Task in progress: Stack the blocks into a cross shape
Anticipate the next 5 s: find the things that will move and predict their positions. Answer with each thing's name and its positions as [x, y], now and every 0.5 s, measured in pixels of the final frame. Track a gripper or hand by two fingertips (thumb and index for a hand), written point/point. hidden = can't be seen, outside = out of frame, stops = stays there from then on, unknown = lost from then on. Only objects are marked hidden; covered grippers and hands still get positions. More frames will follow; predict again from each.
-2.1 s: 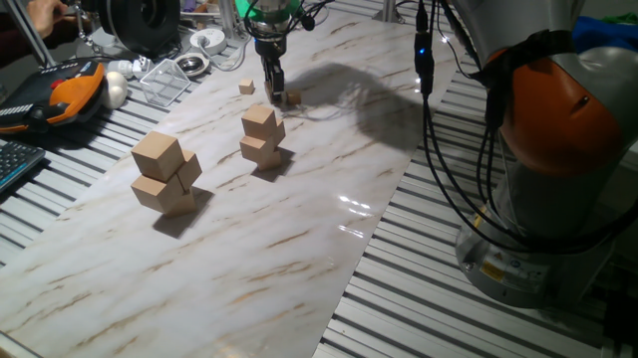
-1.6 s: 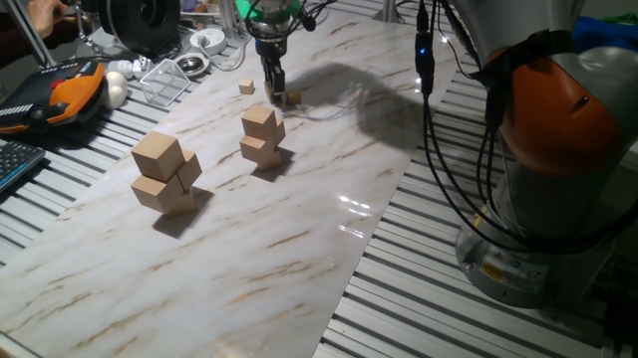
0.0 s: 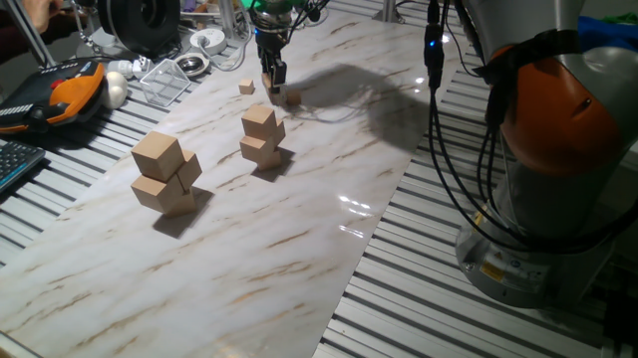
gripper: [267, 77]/[274, 90] [266, 75]/[274, 88] [265, 74]/[276, 86] [264, 73]/[279, 84] [265, 74]/[282, 82] [265, 73]/[285, 78] stops

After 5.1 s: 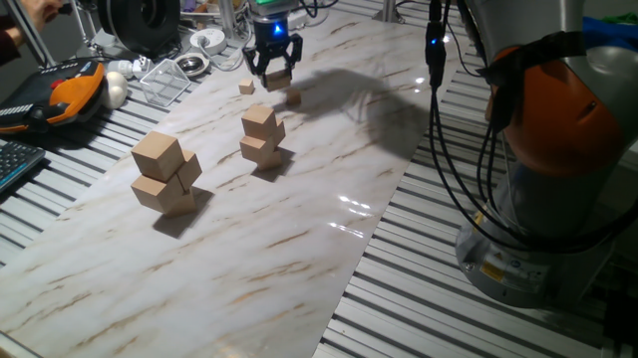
long wooden block: [278, 80] [279, 79] [279, 78] [280, 78] [284, 79] [288, 81] [292, 84] stops
human hand: [58, 11]/[63, 4] [58, 10]/[63, 4] [59, 11]/[64, 4] [61, 11]/[66, 4] [65, 11]/[71, 3] [69, 12]/[75, 5] [72, 14]/[78, 8] stops
gripper: [266, 83]/[286, 77] [268, 84]/[286, 75] [269, 85]/[285, 75] [273, 84]/[285, 73] [279, 85]/[289, 72] [283, 86]/[293, 73] [287, 88]/[296, 76] stops

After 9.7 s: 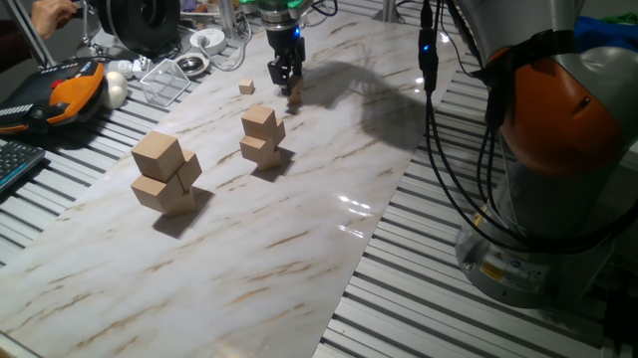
human hand: [74, 16]/[80, 10] [74, 16]/[80, 10] [74, 16]/[80, 10] [74, 16]/[80, 10] [74, 16]/[80, 10] [73, 15]/[79, 9] [71, 13]/[76, 7] [58, 10]/[63, 3] [50, 7]/[55, 1] stops
gripper: [286, 92]/[297, 80] [287, 92]/[297, 80] [286, 92]/[297, 80] [287, 92]/[297, 80] [285, 93]/[298, 78] [285, 92]/[298, 78] [284, 90]/[296, 76] [277, 80]/[289, 66] [267, 77]/[278, 62] [263, 79]/[271, 69] [262, 77]/[264, 73]

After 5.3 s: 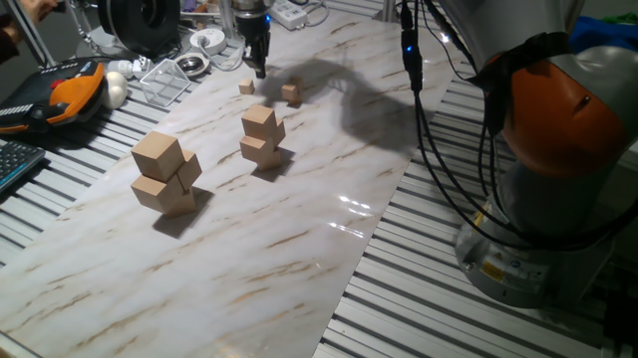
human hand: [53, 8]/[58, 2] [54, 9]/[59, 3] [54, 11]/[59, 5] [54, 13]/[60, 6] [54, 15]/[60, 8] [54, 16]/[60, 9] [54, 18]/[61, 12] stops
gripper: [260, 75]/[260, 75] [257, 74]/[257, 74] [257, 73]/[257, 73] [253, 73]/[253, 73] [247, 75]/[249, 72] [244, 79]/[251, 68] [241, 84]/[251, 66] [241, 86]/[250, 71] [242, 89]/[250, 74] [243, 89]/[249, 78] [244, 88]/[248, 80]

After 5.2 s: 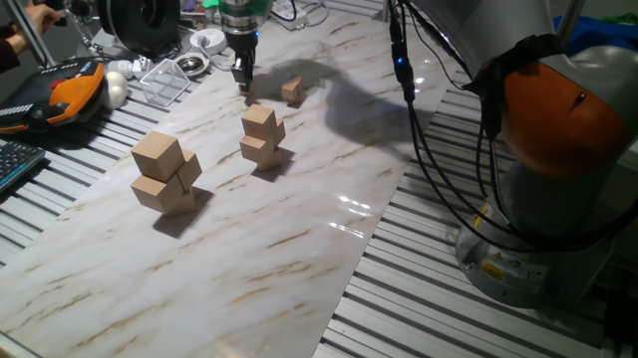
small wooden cube: [245, 87] [247, 76] [256, 63] [261, 64] [264, 65] [267, 64] [274, 63] [281, 66] [287, 68] [290, 71] [291, 74]
human hand: [55, 21]/[62, 16] [51, 10]/[57, 4] [51, 5]/[56, 0] [53, 6]/[58, 1] [54, 7]/[59, 1] [54, 7]/[58, 1] [53, 6]/[58, 1] [55, 8]/[60, 2] [56, 9]/[61, 3] stops
gripper: [244, 87]/[247, 81] [245, 76]/[249, 70] [255, 62]/[260, 56] [261, 64]/[266, 58] [261, 64]/[267, 58] [261, 64]/[268, 58] [274, 62]/[280, 56] [282, 68]/[288, 62] [284, 69]/[291, 63] [287, 72]/[293, 66] [288, 74]/[294, 68]

